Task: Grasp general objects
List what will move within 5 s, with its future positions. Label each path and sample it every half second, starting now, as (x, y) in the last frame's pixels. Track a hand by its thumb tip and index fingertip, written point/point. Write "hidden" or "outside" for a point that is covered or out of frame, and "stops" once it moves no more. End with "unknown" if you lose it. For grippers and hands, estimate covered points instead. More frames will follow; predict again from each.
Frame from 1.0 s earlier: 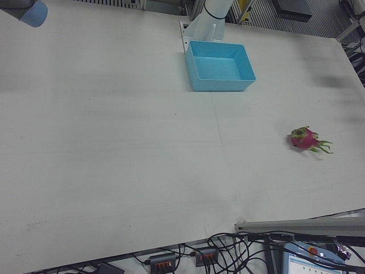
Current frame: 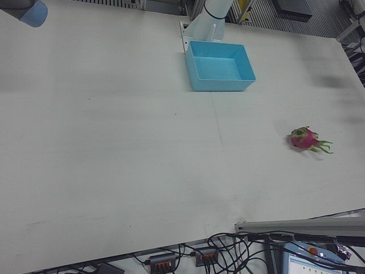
five-fingered robot hand: outside outside outside outside (338, 110)/(347, 133) (322, 112)/(326, 137) (308, 113)/(305, 141) (300, 113)/(297, 141) (300, 114)/(297, 141) stops

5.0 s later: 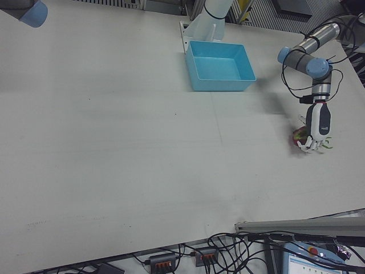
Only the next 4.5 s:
pink dragon fruit: (308, 138) (306, 132) (297, 118) (288, 101) (264, 73) (240, 47) (239, 48) (233, 52) (226, 56) (220, 61)
five-fingered robot hand: (299, 116)/(298, 142) (298, 113)/(298, 138) (292, 101)/(289, 118) (285, 86)/(279, 94) (264, 58)/(256, 59) (243, 31)/(233, 28) (242, 34)/(233, 32) (265, 51)/(261, 51) (294, 71)/(297, 74) (323, 91)/(332, 96)

